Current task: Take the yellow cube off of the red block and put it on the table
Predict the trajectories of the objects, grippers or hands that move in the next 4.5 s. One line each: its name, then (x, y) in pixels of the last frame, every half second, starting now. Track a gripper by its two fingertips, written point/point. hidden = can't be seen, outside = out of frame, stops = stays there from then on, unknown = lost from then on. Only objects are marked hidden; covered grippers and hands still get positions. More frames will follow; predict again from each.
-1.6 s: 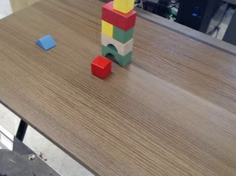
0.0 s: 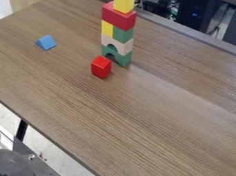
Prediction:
yellow cube: (124, 3) (124, 3) (124, 3) (124, 3) (146, 7) (174, 13) (189, 28) (185, 59) (175, 82) (172, 85)
black robot gripper: outside outside outside (121, 8)/(128, 1) (142, 12)/(150, 5) (169, 18)/(177, 10) (185, 34)/(192, 25) (184, 65)/(190, 56) (172, 88)/(179, 79) (166, 91)/(178, 80)

